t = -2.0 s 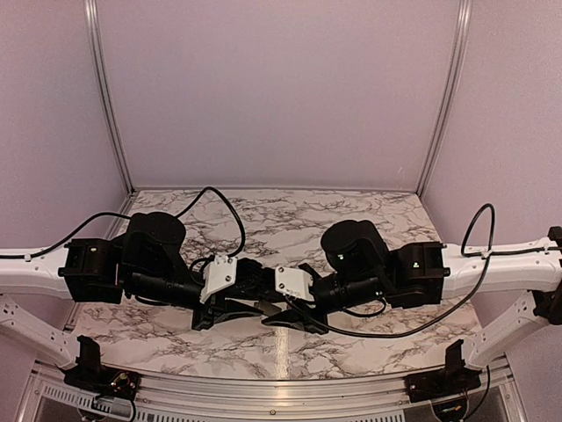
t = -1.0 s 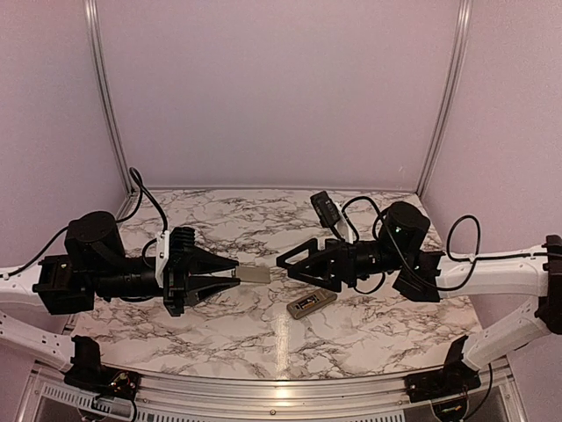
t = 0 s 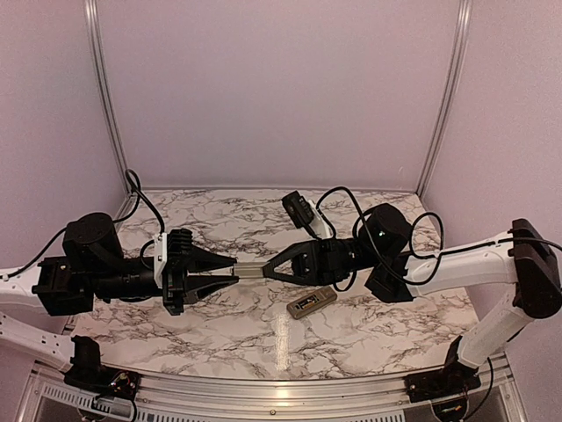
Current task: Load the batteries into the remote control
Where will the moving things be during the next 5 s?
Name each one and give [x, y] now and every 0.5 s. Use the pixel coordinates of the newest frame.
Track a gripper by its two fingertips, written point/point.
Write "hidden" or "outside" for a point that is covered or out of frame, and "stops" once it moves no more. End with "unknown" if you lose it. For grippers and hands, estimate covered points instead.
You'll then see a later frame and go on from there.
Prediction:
grey battery cover: [249, 270] [249, 271] [248, 276] [248, 276] [248, 279] [252, 288] [259, 297] [260, 308] [260, 313] stops
grey remote control: [312, 302] [312, 302] [312, 302] [312, 302] [312, 302] [312, 302] [312, 302] [294, 309] [276, 317] [271, 318] [271, 318]
robot's left gripper: [235, 262]/[237, 277] [235, 258]/[240, 286] [239, 261]/[243, 285] [241, 270]/[243, 285] [239, 272]/[242, 286] [245, 285]/[249, 295] [254, 295]/[258, 304] [253, 304]/[257, 312] [255, 307]/[259, 314] stops
robot's right gripper: [264, 270]/[262, 270] [262, 270]/[262, 270] [260, 276]/[260, 276] [260, 275]/[260, 275] [285, 241]/[284, 245] [319, 261]/[335, 261] [323, 286]/[336, 284] [309, 301]/[318, 300] [289, 311]/[296, 310] stops

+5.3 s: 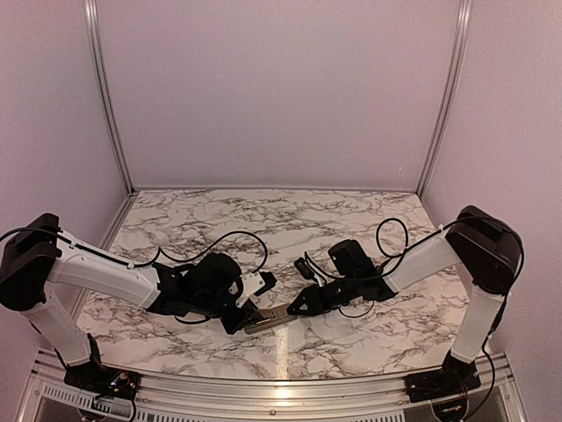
grey battery cover: [262, 315] [263, 315] [263, 316] [263, 316] [264, 317] [264, 317] [264, 319] [264, 332] stops
robot's left gripper: [256, 311]/[260, 318] [257, 312]/[261, 319] [255, 316]/[260, 323] [256, 316]/[260, 322] [256, 317]/[261, 323] [257, 314]/[264, 323] [257, 312]/[266, 325] [257, 307]/[267, 321] [243, 313]/[257, 329] [254, 334]/[266, 341] [255, 338]/[265, 342]
robot's right gripper: [288, 311]/[294, 311] [288, 311]/[294, 311] [288, 312]/[294, 311] [288, 311]/[294, 311] [288, 311]/[294, 311] [288, 312]/[294, 311] [288, 312]/[294, 311] [289, 313]/[294, 312] [291, 313]/[301, 310] [296, 304]/[305, 300] [297, 305]/[306, 301]

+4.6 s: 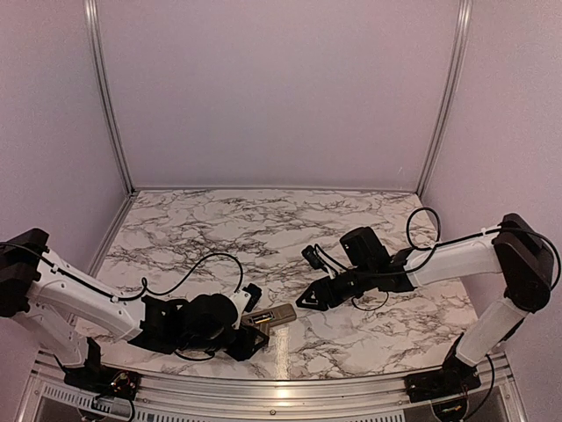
grey battery cover: [263, 335] [263, 335] [264, 335] [272, 327] [279, 342] [275, 340] [274, 333] [270, 327] [281, 295] [281, 283] [269, 295]
robot's left gripper: [257, 334]/[268, 340] [253, 338]/[264, 342] [259, 337]/[265, 338] [269, 333]/[270, 333] [275, 344]/[276, 344] [269, 343]/[270, 344] [269, 336]/[269, 337] [265, 324]/[266, 328] [239, 279]/[255, 301] [234, 276]/[251, 309] [251, 284]/[261, 311]
robot's right gripper: [297, 304]/[305, 300] [297, 305]/[306, 301] [298, 305]/[306, 301] [298, 304]/[306, 300] [292, 321]/[291, 312] [289, 338]/[287, 330] [284, 337]/[282, 332] [280, 332]/[280, 332] [286, 301]/[286, 301] [290, 289]/[290, 289] [277, 301]/[277, 301]

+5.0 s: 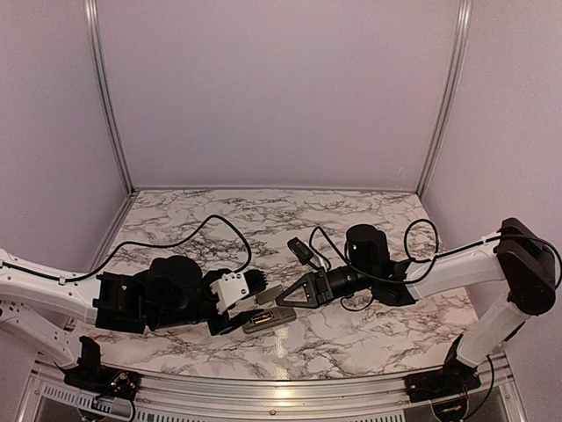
grey battery cover: [270, 295] [266, 295] [265, 295] [268, 292] [263, 308] [263, 313] stops
robot's left gripper: [251, 284]/[261, 311] [258, 289]/[264, 308] [259, 291]/[263, 302] [260, 292]/[264, 301] [255, 309]/[258, 318] [255, 312]/[258, 320] stops
robot's right gripper: [277, 301]/[277, 301] [273, 302]/[273, 302] [273, 301]/[273, 302] [292, 277]/[297, 278] [296, 291]/[304, 289] [293, 302]/[300, 301] [292, 303]/[298, 303] stops

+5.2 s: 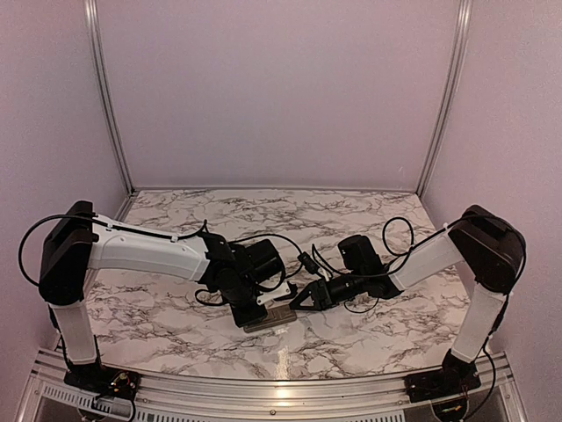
robot's left gripper: [254, 312]/[258, 322] [254, 309]/[259, 323] [247, 293]/[255, 308] [247, 297]/[254, 310] [246, 306]/[253, 318] [251, 305]/[257, 318] [237, 286]/[251, 297] [223, 301]/[241, 303] [230, 315]/[247, 317] [232, 314]/[250, 316] [236, 317]/[252, 318]
robot's right gripper: [291, 306]/[295, 306] [291, 306]/[295, 306] [291, 305]/[295, 305] [291, 302]/[296, 302] [292, 303]/[296, 303] [292, 301]/[296, 301] [280, 302]/[281, 301] [266, 306]/[267, 306] [261, 313]/[261, 313] [258, 317]/[259, 317] [259, 317]/[259, 317]

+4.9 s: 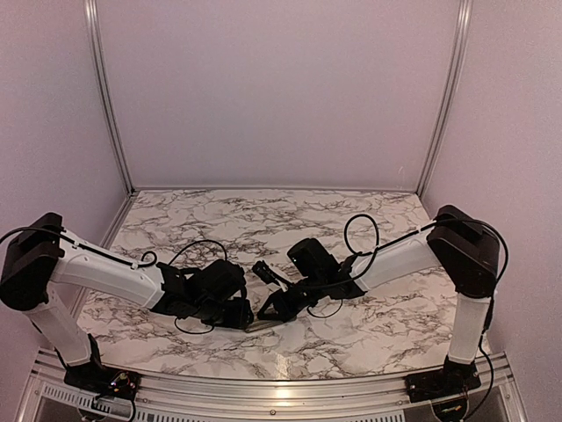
grey battery cover: [263, 319] [263, 319] [263, 319] hidden hidden hidden hidden [269, 278] [260, 263] [257, 253] [255, 243]
grey remote control: [270, 318] [270, 318] [270, 318] [270, 318] [270, 318] [270, 317] [272, 311] [273, 277] [265, 259] [263, 247] [261, 235]
robot's left gripper: [236, 317]/[252, 318] [239, 317]/[252, 318] [240, 318]/[248, 318] [224, 304]/[251, 310] [237, 294]/[265, 313] [256, 310]/[273, 332] [260, 316]/[270, 330] [265, 261]/[274, 277] [259, 261]/[264, 279] [259, 256]/[263, 275] [254, 247]/[264, 274]
robot's right gripper: [259, 317]/[259, 317] [259, 316]/[260, 316] [260, 316]/[260, 316] [261, 314]/[264, 312] [300, 259]/[316, 249] [322, 248]/[346, 237] [316, 271]/[335, 254] [313, 251]/[319, 228] [285, 259]/[280, 231] [267, 254]/[261, 237] [263, 248]/[259, 234]

